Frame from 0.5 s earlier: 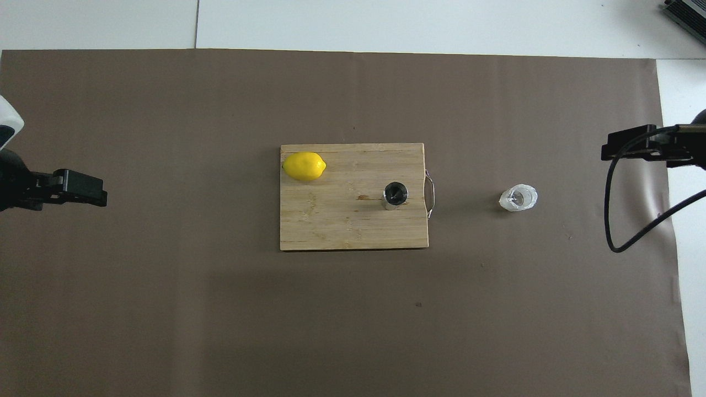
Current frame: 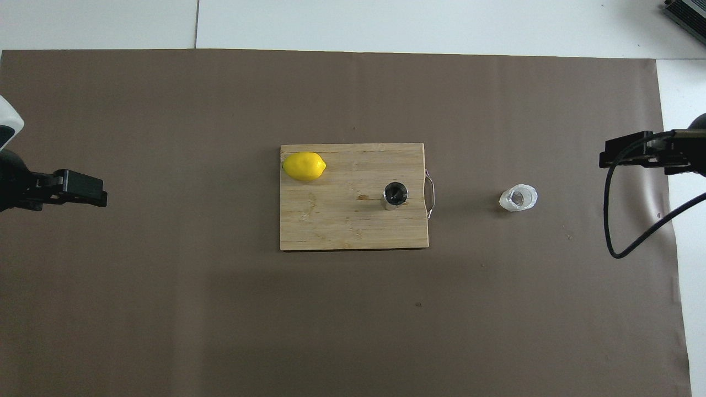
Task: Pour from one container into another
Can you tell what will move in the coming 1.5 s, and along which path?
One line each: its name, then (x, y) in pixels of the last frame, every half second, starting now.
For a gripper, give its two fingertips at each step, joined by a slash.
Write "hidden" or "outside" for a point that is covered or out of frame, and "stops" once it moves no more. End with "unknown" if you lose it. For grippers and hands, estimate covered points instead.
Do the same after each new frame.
robot's right gripper: (666, 165)/(604, 159) (656, 177)/(593, 170) (664, 182)/(602, 174) (659, 182)/(595, 177)

